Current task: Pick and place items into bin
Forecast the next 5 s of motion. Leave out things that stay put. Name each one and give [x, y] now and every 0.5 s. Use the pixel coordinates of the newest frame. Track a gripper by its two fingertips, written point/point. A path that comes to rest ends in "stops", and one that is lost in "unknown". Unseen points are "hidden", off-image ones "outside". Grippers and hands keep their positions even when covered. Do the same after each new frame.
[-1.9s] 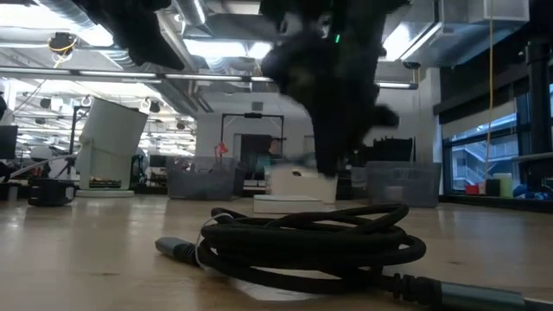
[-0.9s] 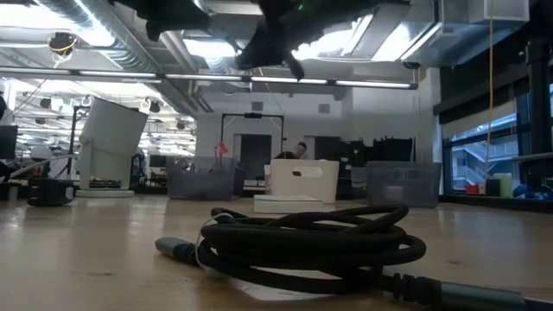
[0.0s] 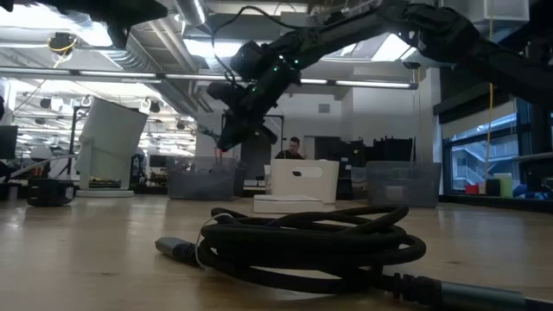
small teal item: [208, 135] [205, 160] hidden hidden hidden hidden hidden hidden hidden hidden hidden
robot's left gripper: [168, 15]/[168, 15] [165, 12]/[165, 12] [165, 16]/[165, 16] [179, 42]/[179, 42] [194, 49]/[194, 49] [211, 99]/[211, 99] [265, 121]/[265, 121] [263, 162]/[265, 161] [260, 170]/[261, 169] [252, 186]/[255, 184] [260, 195]/[262, 193]
robot's right gripper: [217, 146]/[219, 147] [216, 153]/[220, 156] [223, 134]/[234, 143] [250, 94]/[256, 99] [274, 94]/[274, 94] [346, 123]/[347, 123] [369, 149]/[369, 150] [338, 144]/[341, 149] [315, 171]/[319, 176] [316, 178]/[322, 184] [317, 179]/[324, 186]

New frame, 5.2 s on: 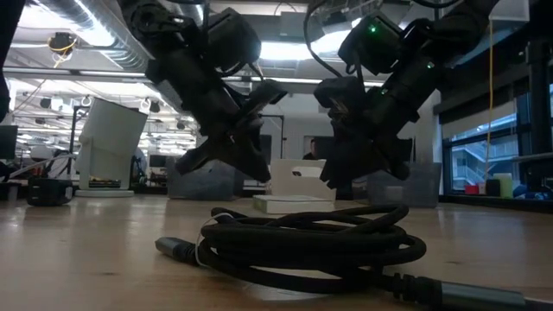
robot's left gripper: [265, 182]/[267, 181] [263, 196]/[264, 195] [259, 198]/[259, 198] [277, 180]/[277, 180] [270, 198]/[270, 198] [268, 201]/[268, 200] [267, 201]/[267, 201] [278, 192]/[279, 192] [272, 187]/[273, 187] stops
robot's right gripper: [320, 181]/[326, 188] [324, 186]/[331, 192] [322, 185]/[329, 191] [327, 199]/[334, 205] [327, 199]/[334, 205] [328, 197]/[335, 204] [324, 193]/[331, 200] [323, 192]/[331, 200] [323, 190]/[330, 198] [341, 199]/[348, 206] [349, 205]/[355, 212]

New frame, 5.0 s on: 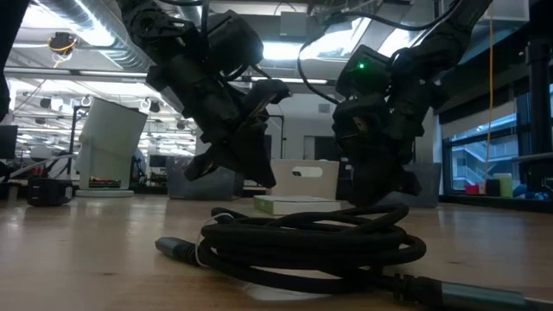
flat white and green box: [296, 205] [296, 205] [296, 205] [296, 205] [296, 205] [296, 205] [297, 201] [297, 193] [297, 187] [298, 186] [299, 171]
robot's left gripper: [272, 187]/[272, 187] [272, 187]/[272, 187] [257, 195]/[257, 195] [267, 189]/[267, 189] [262, 196]/[263, 196] [254, 201]/[255, 201] [262, 198]/[263, 198] [263, 202]/[263, 202] [261, 204]/[261, 204] [270, 199]/[270, 199] [285, 167]/[285, 167]
robot's right gripper: [349, 205]/[355, 212] [351, 202]/[365, 218] [334, 166]/[346, 182] [324, 164]/[336, 180] [323, 162]/[335, 179] [323, 186]/[339, 200] [323, 188]/[339, 202] [322, 186]/[337, 201] [305, 165]/[318, 184] [301, 170]/[308, 180] [306, 158]/[308, 162]

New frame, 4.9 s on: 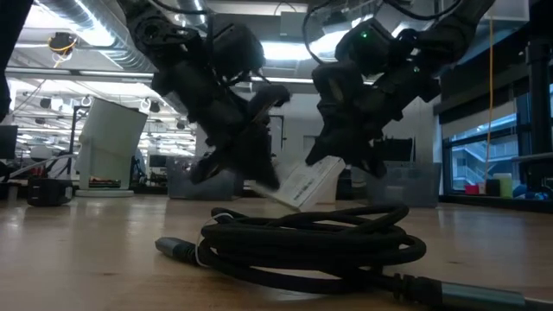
flat white and green box: [299, 182] [300, 128] [300, 129] [298, 149] [297, 162] hidden hidden hidden hidden hidden hidden
robot's left gripper: [277, 188]/[277, 188] [283, 72]/[283, 72] [242, 93]/[242, 92] [212, 90]/[212, 90] [202, 83]/[202, 83] [197, 87]/[197, 87] [197, 87]/[197, 87] [194, 120]/[202, 114] [193, 128]/[206, 121] [122, 136]/[141, 135] [110, 136]/[130, 136]
robot's right gripper: [305, 164]/[307, 168] [309, 120]/[311, 124] [307, 109]/[309, 111] [293, 149]/[297, 152] [295, 154]/[303, 160] [302, 131]/[316, 142] [337, 75]/[350, 86] [411, 110]/[420, 119] [439, 117]/[445, 126] stops

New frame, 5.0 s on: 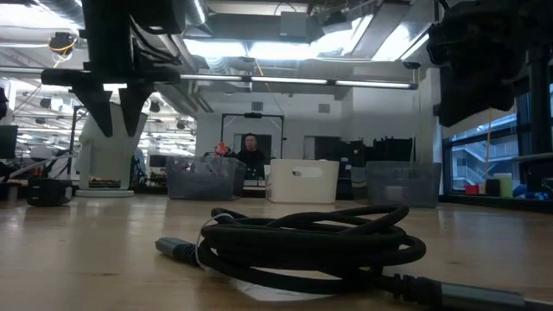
small black device: [50, 192] [50, 192] [50, 192] [50, 192] [50, 192] [50, 192] [83, 176] [224, 103] [274, 58] [307, 31] [304, 32]
robot's left gripper: [110, 136]/[130, 136] [97, 136]/[126, 137] [93, 138]/[133, 138] [43, 149]/[91, 155] [21, 189]/[78, 191] [24, 189]/[71, 191] [52, 189]/[76, 189] [234, 99]/[244, 84] [272, 69]/[276, 51] [305, 41]/[306, 23] [303, 43]/[303, 25]
robot's right gripper: [440, 118]/[444, 126] [438, 115]/[442, 124] [437, 115]/[441, 124] [438, 115]/[442, 124] [438, 115]/[442, 124] [438, 115]/[442, 124] [438, 115]/[442, 124] [428, 111]/[432, 120] [349, 33]/[352, 47] [311, 16]/[322, 32] [297, 24]/[310, 33]

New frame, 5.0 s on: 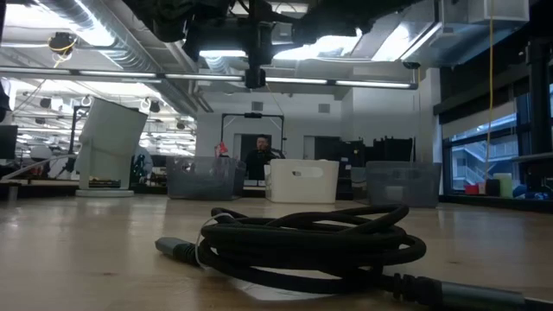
small black device: [304, 32] [303, 32] [303, 33] [303, 34] [310, 39] [347, 65] [371, 115] [376, 161] hidden hidden hidden
robot's left gripper: [303, 43]/[303, 25] [303, 43]/[304, 25] [303, 43]/[304, 25] [303, 46]/[304, 25] [299, 56]/[301, 29] [282, 71]/[285, 49] [281, 72]/[283, 50] [284, 72]/[287, 49] [285, 74]/[288, 52] [287, 73]/[289, 50] [292, 81]/[297, 65]
robot's right gripper: [297, 24]/[310, 33] [287, 31]/[302, 39] [290, 34]/[300, 39] [290, 33]/[300, 39] [292, 37]/[303, 42] [336, 63]/[352, 61] [358, 124]/[370, 127] [380, 172]/[377, 171] [372, 187]/[369, 185] [381, 176]/[381, 174] [377, 84]/[384, 91]

